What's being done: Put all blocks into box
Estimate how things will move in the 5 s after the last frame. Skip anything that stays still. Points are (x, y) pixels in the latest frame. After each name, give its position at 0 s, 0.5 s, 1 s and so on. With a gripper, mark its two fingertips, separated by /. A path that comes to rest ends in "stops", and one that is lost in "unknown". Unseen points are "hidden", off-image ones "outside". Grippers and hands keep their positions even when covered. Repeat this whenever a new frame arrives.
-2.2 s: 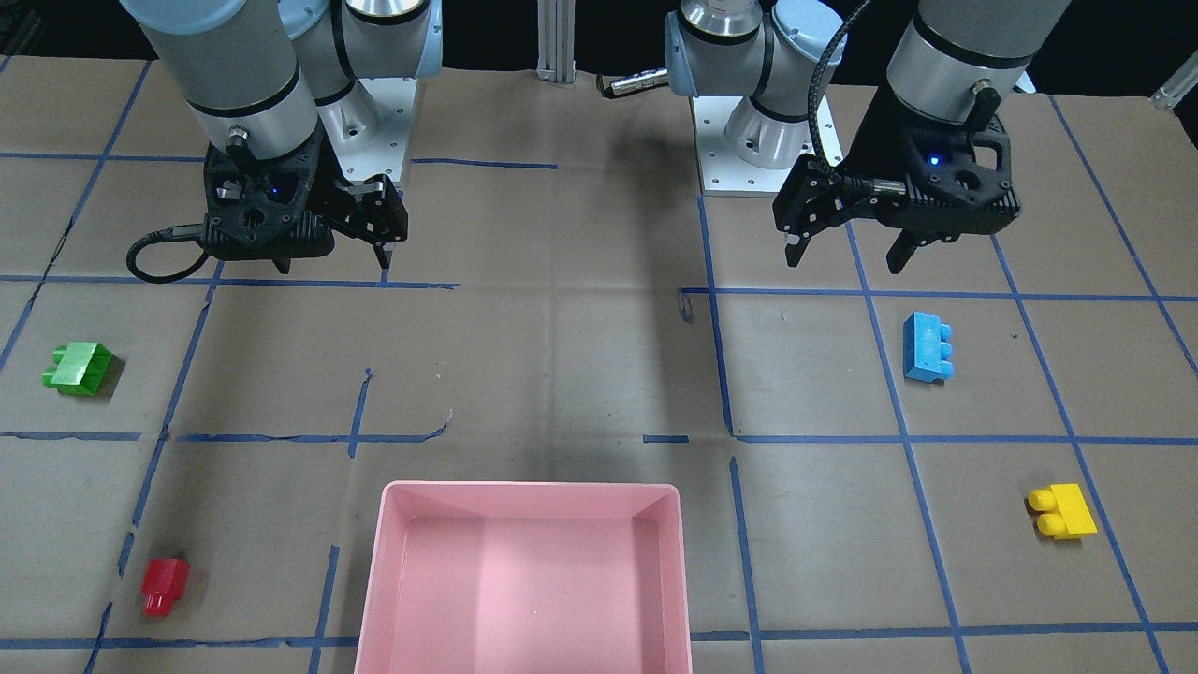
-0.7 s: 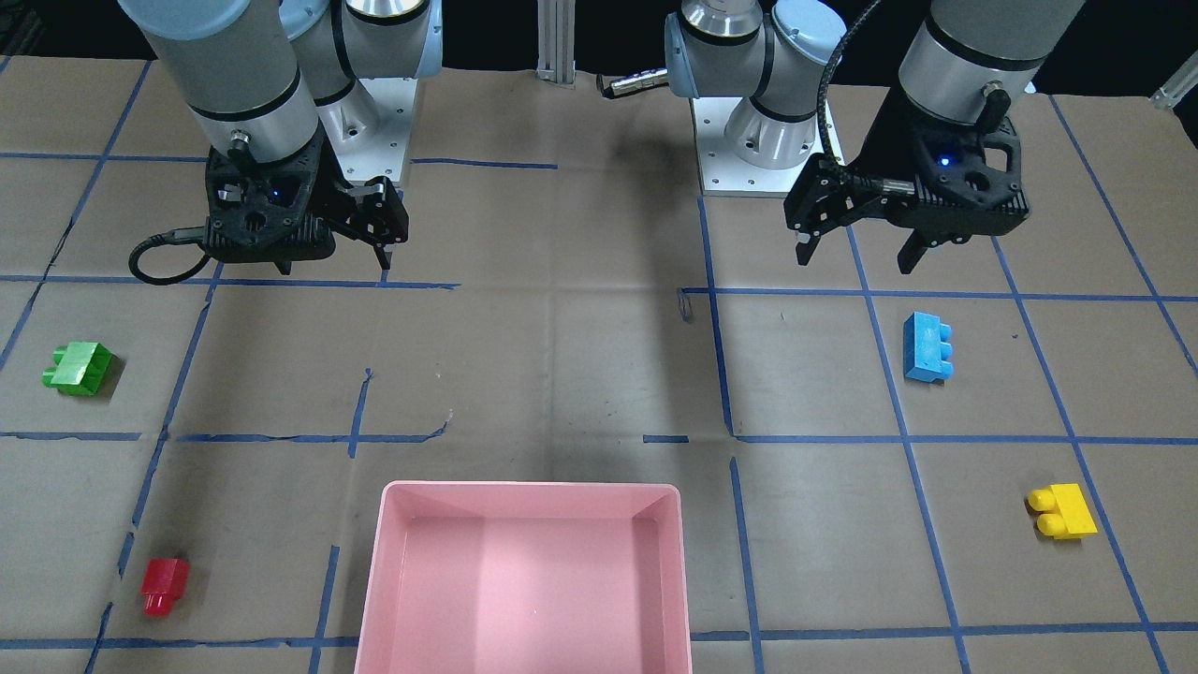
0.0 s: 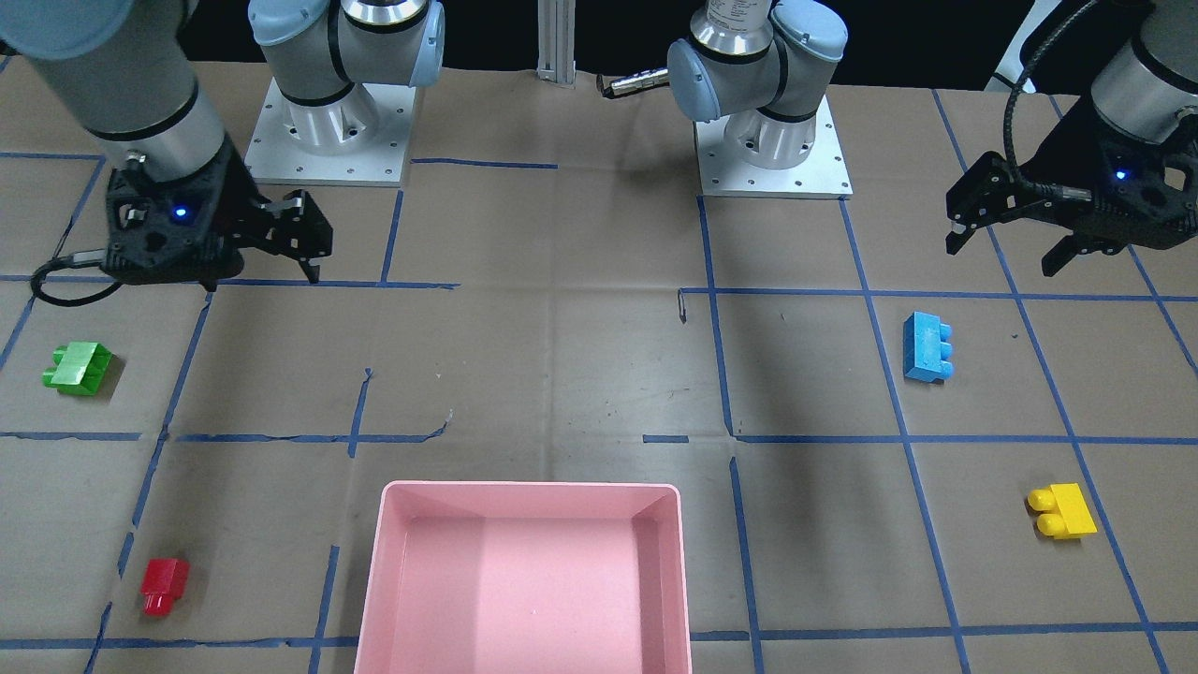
green block: (81, 369) (81, 369) (81, 369) (81, 369) (81, 369) (81, 369) (81, 369) (76, 372) (67, 373) (58, 373) (48, 373)
blue block: (927, 348) (927, 348) (927, 348) (927, 348) (927, 348) (927, 348) (927, 348) (927, 348) (934, 348) (943, 347) (952, 347)
robot's left gripper: (1039, 269)/(952, 249) (1073, 240)/(997, 214) (1078, 259)/(1008, 242) (1037, 315)/(971, 302) (990, 348)/(929, 335) (964, 360)/(908, 345) (953, 364)/(899, 348) (953, 358)/(903, 343) (945, 359)/(913, 349) (940, 357)/(925, 353) (951, 351)/(946, 350)
robot's right gripper: (304, 279)/(211, 286) (115, 285)/(20, 290) (29, 304)/outside (38, 324)/outside (66, 341)/outside (73, 358)/(3, 357) (90, 366)/(22, 365) (102, 367)/(37, 366) (100, 360)/(34, 358) (93, 363)/(44, 361) (81, 364)/(35, 363)

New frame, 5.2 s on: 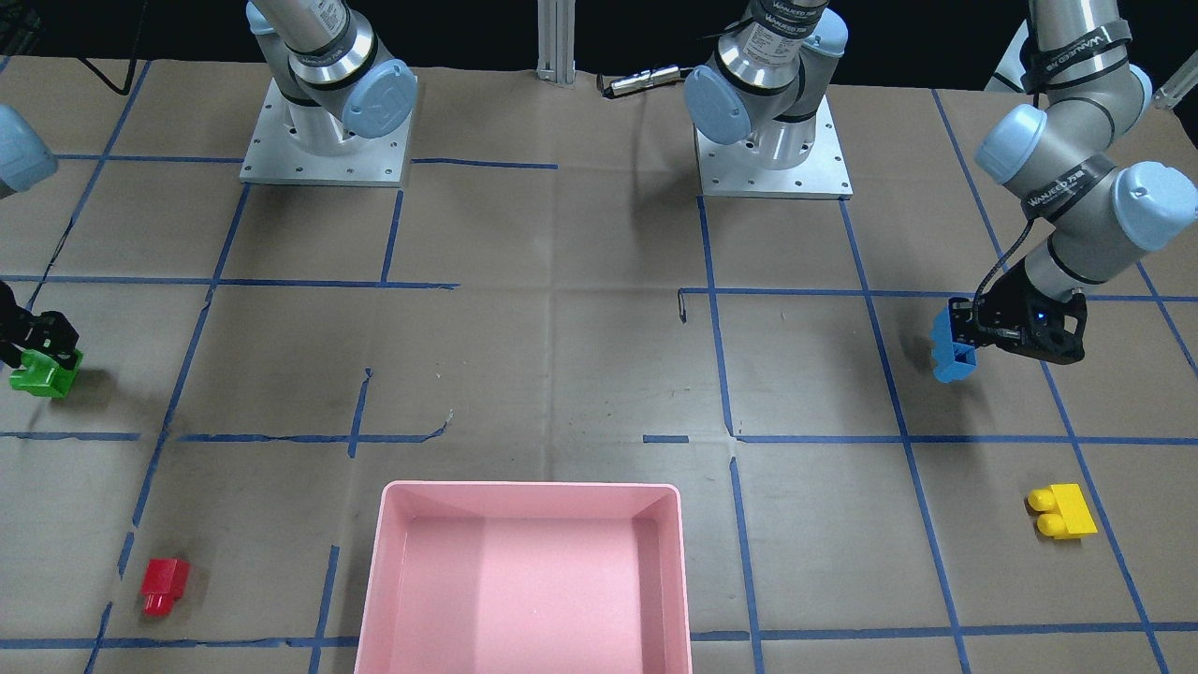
green block: (45, 373) (94, 432) (143, 491) (367, 557) (497, 600) (539, 621) (554, 630) stops
blue block: (955, 346) (1014, 341) (1073, 335) (1011, 418) (916, 497) (773, 540) (664, 565) (614, 595) (613, 592) (625, 582) (625, 582)
robot's left gripper: (957, 351)/(954, 350) (1013, 345)/(1009, 344) (1077, 343)/(1072, 342) (1011, 412)/(1006, 412) (936, 506)/(931, 506) (788, 547)/(782, 548) (626, 550)/(621, 552) (589, 585)/(583, 587) (663, 576)/(583, 597) (872, 524)/(776, 536) (1107, 484)/(1017, 484)
robot's right gripper: (65, 365)/(17, 363) (10, 379)/outside (157, 463)/(80, 492) (434, 534)/(376, 578) (503, 559)/(451, 604) (502, 545)/(425, 609) (289, 548)/(187, 595) (135, 556)/(34, 576) (152, 590)/(67, 600) (186, 592)/(113, 597) (200, 575)/(130, 579)

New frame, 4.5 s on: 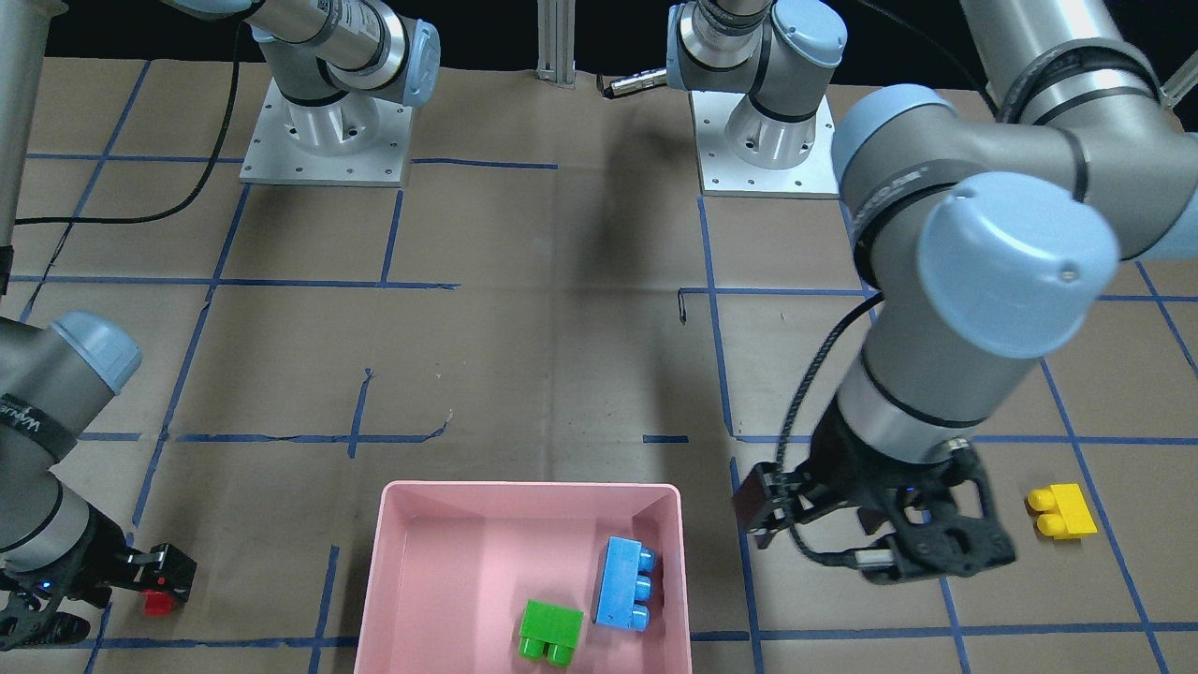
red block: (165, 584) (162, 587) (189, 597) (235, 611) (281, 625) (401, 626) (533, 626) (568, 601) (581, 571) stops
yellow block: (1061, 511) (1061, 511) (1061, 511) (1061, 511) (1061, 511) (1063, 512) (1065, 513) (1097, 494) (1136, 470) (983, 483) (766, 507)
robot's left gripper: (857, 528)/(761, 541) (1096, 486)/(1005, 487) outside/(1118, 465) (1152, 492)/(1085, 495) (1103, 484)/(1043, 491) (1089, 500)/(1031, 507) (1074, 508)/(1033, 513) (1084, 509)/(1046, 513) (1141, 468)/(1096, 470) (1070, 476)/(1015, 477) (786, 484)/(729, 497)
robot's right gripper: (184, 594)/(110, 599) (200, 575)/(130, 579) (175, 580)/(145, 582) (93, 579)/(54, 582) (275, 611)/(234, 626) (516, 623)/(484, 641) (567, 618)/(525, 640) (558, 583)/(475, 622) (432, 531)/(338, 555) (328, 344)/(224, 353) (326, 225)/(221, 230)

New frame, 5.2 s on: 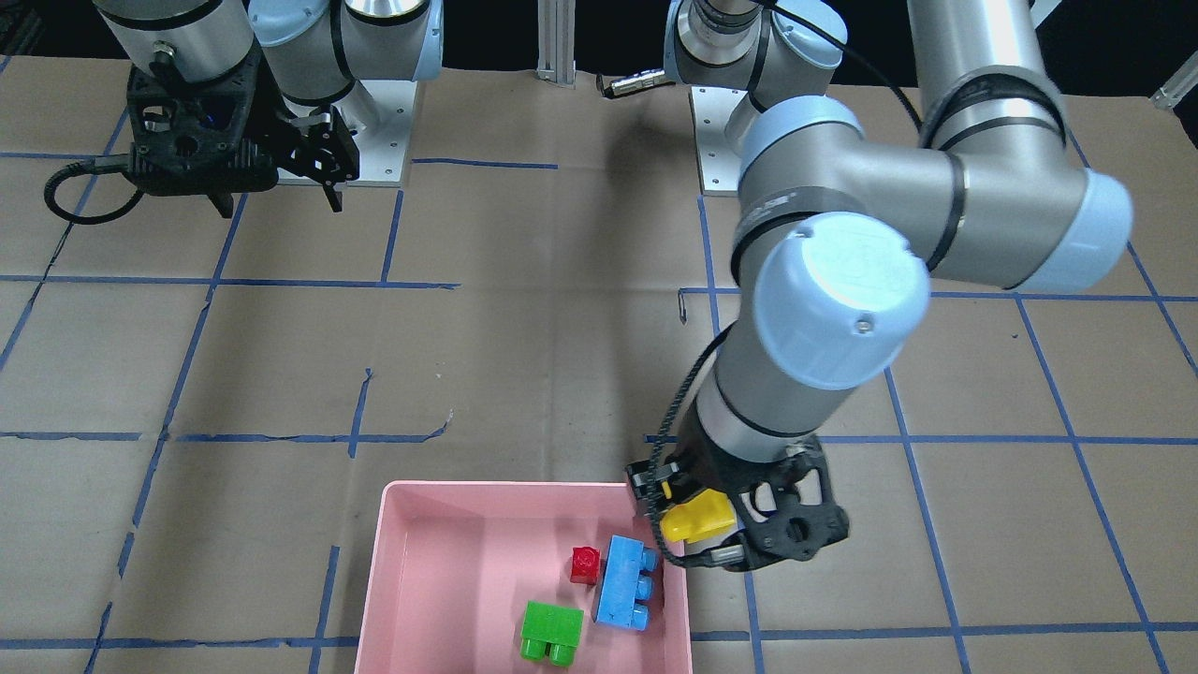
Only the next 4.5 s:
yellow block: (698, 515) (638, 579) (625, 606) (636, 610) stops
robot's left gripper: (719, 495)/(663, 511) (638, 567)/(587, 585) (650, 577)/(583, 600) (717, 510)/(628, 529) (839, 361)/(748, 361) (859, 268)/(769, 261) (876, 259)/(786, 254) (878, 273)/(789, 268) (877, 280)/(788, 275) (877, 282)/(787, 278)
robot's right gripper: (335, 209)/(235, 214) (339, 204)/(243, 202) (341, 220)/(245, 218) (349, 226)/(256, 225) (346, 231)/(253, 228) stops

